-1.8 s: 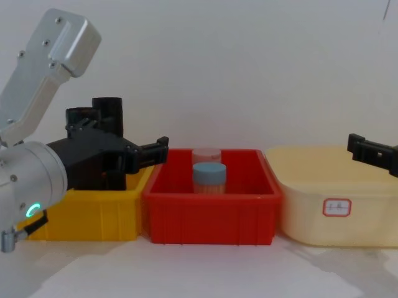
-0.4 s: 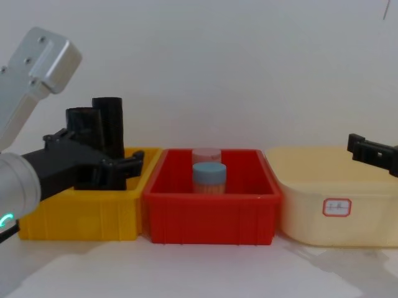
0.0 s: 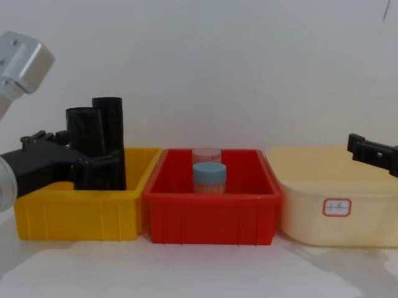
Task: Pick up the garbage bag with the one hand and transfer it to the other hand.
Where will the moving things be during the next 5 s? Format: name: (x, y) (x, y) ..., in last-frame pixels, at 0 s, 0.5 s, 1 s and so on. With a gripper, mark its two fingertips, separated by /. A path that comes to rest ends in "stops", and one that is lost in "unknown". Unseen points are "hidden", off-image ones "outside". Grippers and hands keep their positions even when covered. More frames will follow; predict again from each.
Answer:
black garbage bag roll: (88, 165) (88, 165) (88, 165) (88, 165) (89, 165) (100, 144) (122, 93) (164, 57) (225, 63) (273, 87) (285, 100)
robot's left gripper: (69, 134)/(118, 155) (54, 123)/(103, 137) (54, 129)/(101, 140) (59, 128)/(104, 138) (75, 129)/(111, 135) (89, 114)/(112, 117) (109, 53)/(131, 55) (153, 15)/(175, 13) (213, 22)/(233, 17) (269, 52)/(289, 45) (276, 64)/(296, 58)

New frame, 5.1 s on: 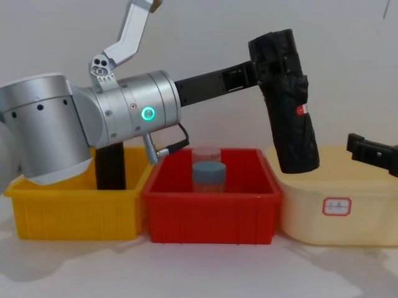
black garbage bag roll: (285, 102) (284, 104) (284, 105) (283, 106) (283, 106) (281, 106) (276, 108) (295, 103) (349, 91) (397, 112) (395, 146)
robot's left gripper: (276, 65)/(296, 59) (275, 68)/(295, 63) (275, 69)/(295, 63) (275, 69)/(295, 64) (275, 69)/(295, 64) (275, 69)/(295, 64) (275, 69)/(295, 63) (267, 71)/(304, 61) (266, 72)/(305, 61) (266, 72)/(305, 61) (256, 72)/(295, 62)
robot's right gripper: (349, 142)/outside (323, 136)/(375, 118) (278, 139)/(323, 113) (263, 145)/(302, 116) (265, 140)/(304, 114) (252, 142)/(285, 121) (253, 135)/(273, 124) (266, 126)/(286, 115) (329, 107)/(350, 98) outside outside

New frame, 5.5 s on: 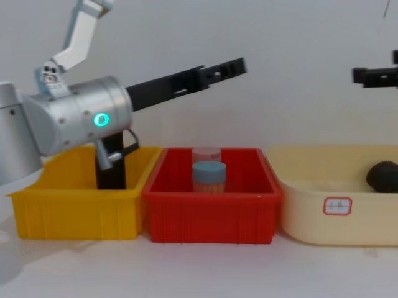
toothpick jar with blue lid: (209, 192) (209, 192) (209, 192) (209, 192) (209, 192) (209, 192) (209, 192) (207, 193) (199, 189) (208, 168) (260, 151)
robot's left gripper: (204, 72)/(242, 63) (140, 73)/(178, 65) (118, 74)/(156, 67) (111, 74)/(150, 67) stops
robot's right gripper: (352, 75)/(391, 56) (279, 95)/(311, 78) (221, 119)/(250, 102) (199, 135)/(227, 118) (204, 145)/(231, 128) (202, 166)/(227, 146) (197, 171)/(221, 151) (188, 179)/(209, 159) (182, 181)/(198, 165) (182, 150)/(199, 134) (218, 97)/(237, 81)

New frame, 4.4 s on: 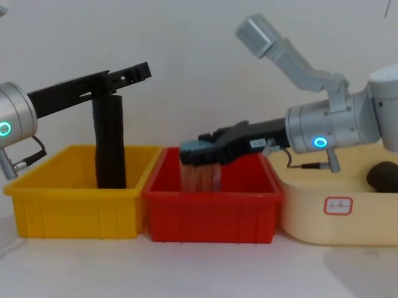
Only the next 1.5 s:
toothpick jar with blue lid: (197, 171) (249, 154) (301, 137) (333, 127)
robot's right gripper: (181, 160)/(197, 144) (207, 104)/(226, 88) (273, 92)/(294, 75) (333, 131)/(360, 111)

